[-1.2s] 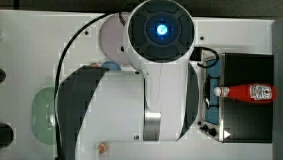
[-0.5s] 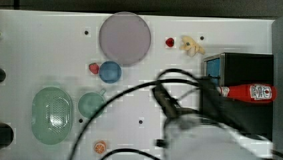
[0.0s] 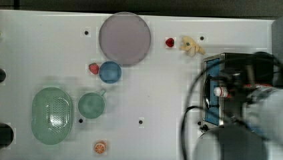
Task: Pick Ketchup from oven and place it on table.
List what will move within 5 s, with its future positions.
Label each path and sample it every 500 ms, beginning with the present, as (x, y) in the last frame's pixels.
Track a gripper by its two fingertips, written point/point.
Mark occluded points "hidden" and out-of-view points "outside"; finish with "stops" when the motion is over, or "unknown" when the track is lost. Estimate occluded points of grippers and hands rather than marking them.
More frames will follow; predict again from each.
red ketchup bottle: (248, 93) (248, 93) (248, 93) (247, 93) (247, 93) (249, 91) (255, 85) hidden hidden hidden hidden
gripper: (232, 112)/(223, 81) (254, 117)/(252, 91) (271, 106)/(272, 81) (255, 106)/(257, 83) (251, 106)/(253, 86) (256, 103)/(258, 87) (263, 96)/(263, 78) (260, 83)/(256, 60) (178, 64)/(166, 45) (137, 83)/(124, 71) (146, 95)/(137, 84)

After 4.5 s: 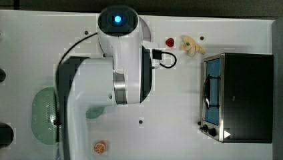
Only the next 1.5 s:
gripper: (136, 83)/(124, 70) (146, 94)/(136, 84) (158, 103)/(147, 89) (154, 98)/(142, 83)

